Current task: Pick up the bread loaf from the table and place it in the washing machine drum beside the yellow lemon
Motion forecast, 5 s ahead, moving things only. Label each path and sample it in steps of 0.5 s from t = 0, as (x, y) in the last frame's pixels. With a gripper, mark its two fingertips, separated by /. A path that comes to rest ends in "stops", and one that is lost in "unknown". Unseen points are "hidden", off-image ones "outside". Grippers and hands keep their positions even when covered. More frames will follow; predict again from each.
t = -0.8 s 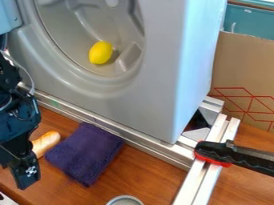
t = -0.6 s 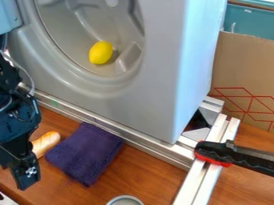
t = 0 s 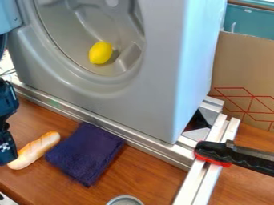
bread loaf: (34, 151) (34, 151) (33, 151) (26, 155) (3, 125) (11, 62) (46, 34) (64, 39) (77, 43) (83, 46) (88, 53)
yellow lemon: (101, 53) (101, 53) (101, 53) (101, 53) (101, 53) (101, 53) (101, 53) (101, 53) (101, 53) (103, 53) (108, 55)
black robot gripper: (6, 164)/(0, 146) (13, 162)/(2, 146) (25, 168)/(13, 153) (19, 173)/(8, 158) (0, 144)/(0, 132) (8, 82)/(5, 72) (51, 57)/(29, 50) (68, 61)/(48, 54) (81, 65)/(61, 57) (86, 67)/(65, 59) (89, 71)/(66, 63)

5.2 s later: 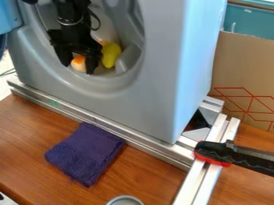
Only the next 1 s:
black robot gripper: (90, 73)/(66, 65) (58, 72)/(33, 63) (18, 101)/(0, 87)

